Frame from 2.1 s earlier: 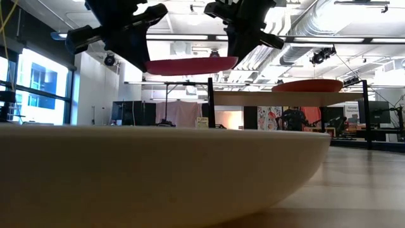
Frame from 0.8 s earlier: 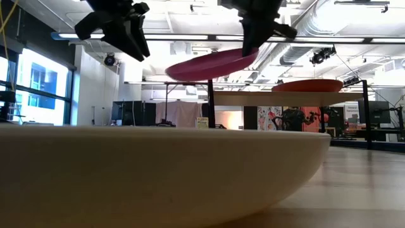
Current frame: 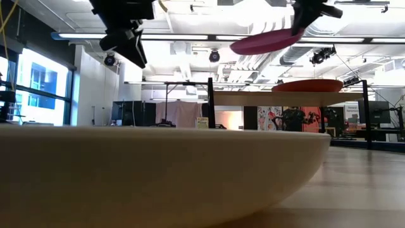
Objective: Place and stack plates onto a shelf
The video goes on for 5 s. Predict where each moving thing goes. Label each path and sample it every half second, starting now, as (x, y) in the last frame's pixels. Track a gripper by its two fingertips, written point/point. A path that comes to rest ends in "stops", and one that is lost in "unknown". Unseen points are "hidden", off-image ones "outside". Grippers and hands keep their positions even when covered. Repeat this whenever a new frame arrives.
pink plate: (267, 41) (282, 52) (293, 58) (304, 63) (305, 70) (307, 77) (308, 79) (308, 80) (308, 82) (303, 84) (302, 84)
robot's left gripper: (146, 64)/(145, 67) (147, 66)/(147, 69) (143, 69)/(144, 73) (138, 73)/(140, 77) (136, 76)/(138, 79) (137, 76)/(138, 79) (137, 76)/(138, 79) (137, 76)/(138, 79) (137, 76)/(138, 79) (140, 75)/(141, 78) (134, 77)/(135, 81)
robot's right gripper: (294, 36)/(294, 36) (306, 48)/(306, 48) (317, 59)/(318, 59) (334, 59)/(334, 59) (331, 73)/(331, 73) (335, 76)/(335, 76) (338, 78)/(338, 78) (339, 78)/(339, 78) (337, 77)/(343, 79) (332, 77)/(338, 79) (330, 74)/(336, 76)

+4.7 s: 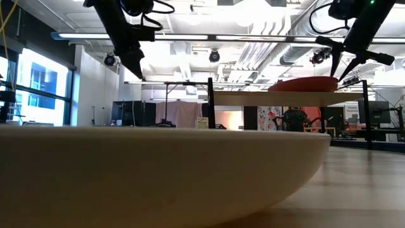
robot's left gripper: (140, 75)/(141, 78) (127, 80)/(127, 83) (109, 80)/(109, 80) (98, 75)/(98, 74) (96, 72)/(96, 70) (96, 72)/(96, 70) (89, 72)/(90, 70) (84, 70)/(84, 67) stops
robot's right gripper: (331, 79)/(336, 81) (330, 70)/(335, 72) (307, 51)/(311, 54) (273, 32)/(276, 38) (247, 21)/(251, 29) outside/(244, 10) (225, 12)/(231, 23) (229, 63)/(236, 72) (240, 97)/(248, 105) (240, 123)/(248, 128) (238, 135)/(246, 140)

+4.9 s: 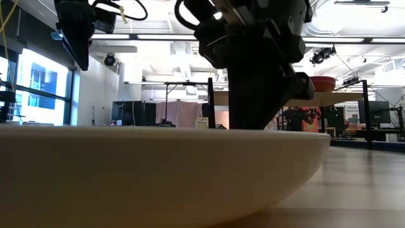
cream white plate: (136, 172) (144, 172) (152, 171) (172, 161) (201, 145) (229, 130) (237, 85) (244, 36) (276, 24) (306, 41) (302, 61)
robot's left gripper: (86, 70)/(86, 67) (85, 70)/(86, 68) (85, 70)/(86, 68) (85, 70)/(86, 68) (85, 70)/(86, 68) (76, 70)/(76, 68) (57, 84)/(57, 81) (73, 79)/(73, 76) (116, 63)/(116, 61) (121, 61)/(121, 61) (138, 59)/(139, 60)
robot's right gripper: (239, 135)/(246, 140) (240, 157)/(248, 160) (248, 162)/(250, 163) (261, 147)/(261, 147) (260, 111)/(260, 111) (256, 95)/(256, 95) (254, 61)/(254, 61) (270, 28)/(270, 28) (306, 17)/(306, 17) (341, 36)/(341, 36) (333, 60)/(333, 60)

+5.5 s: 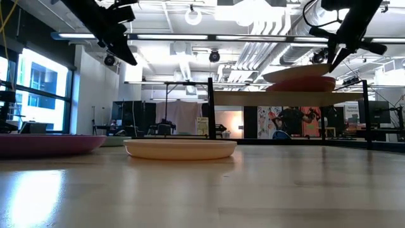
robot's left gripper: (134, 64)/(136, 65) (125, 71)/(127, 72) (126, 71)/(127, 72) (126, 71)/(127, 72) (126, 71)/(127, 71) (126, 71)/(127, 71) (125, 72)/(128, 71) (125, 72)/(127, 72) (125, 72)/(127, 72) (123, 73)/(125, 73) (102, 83)/(105, 81)
robot's right gripper: (327, 72)/(327, 72) (334, 75)/(334, 75) (330, 79)/(330, 79) (329, 79)/(329, 79) (329, 79)/(329, 79) (329, 80)/(329, 80) (327, 79)/(327, 79) (324, 78)/(331, 80) (330, 70)/(337, 72) (315, 60)/(321, 64) (293, 26)/(296, 32)

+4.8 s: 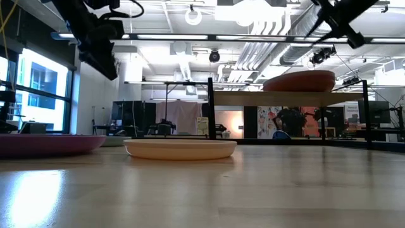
purple plate: (38, 145) (38, 145) (38, 145) (38, 145) (38, 145) (38, 145) (38, 145) (40, 142) (46, 139) (51, 135) (46, 140)
robot's left gripper: (113, 79)/(115, 78) (80, 87)/(81, 85) (78, 89)/(76, 88) (71, 103)/(68, 102) (79, 120)/(76, 119) (101, 119)/(97, 119) (99, 133)/(92, 134) (98, 144)/(92, 146) (97, 146)/(92, 148) (92, 147)/(91, 147) (84, 137)/(84, 137)
robot's right gripper: (303, 40)/(307, 45) (286, 16)/(289, 23) (279, 21)/(281, 28) (277, 24)/(279, 31) stops

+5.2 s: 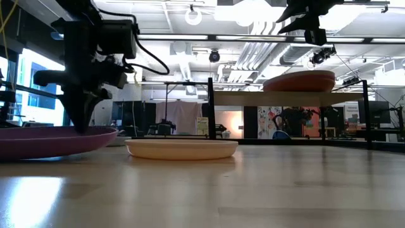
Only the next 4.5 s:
purple plate: (44, 142) (46, 138) (61, 118) (104, 84) (144, 55) (145, 54) (134, 57) (129, 58) (130, 58) (136, 57)
robot's left gripper: (82, 132)/(82, 132) (83, 124)/(83, 124) (96, 104)/(96, 104) (128, 74)/(128, 74) (141, 56)/(141, 56) (141, 56)/(141, 56) (129, 59)/(129, 59) (128, 57)/(128, 57) stops
robot's right gripper: (277, 24)/(279, 32) (277, 24)/(279, 32) (279, 27)/(281, 34) (280, 27)/(284, 38) outside/(261, 12) outside/(230, 10) (216, 18)/(222, 31) (194, 34)/(202, 46) (182, 41)/(192, 50) (183, 47)/(193, 55)

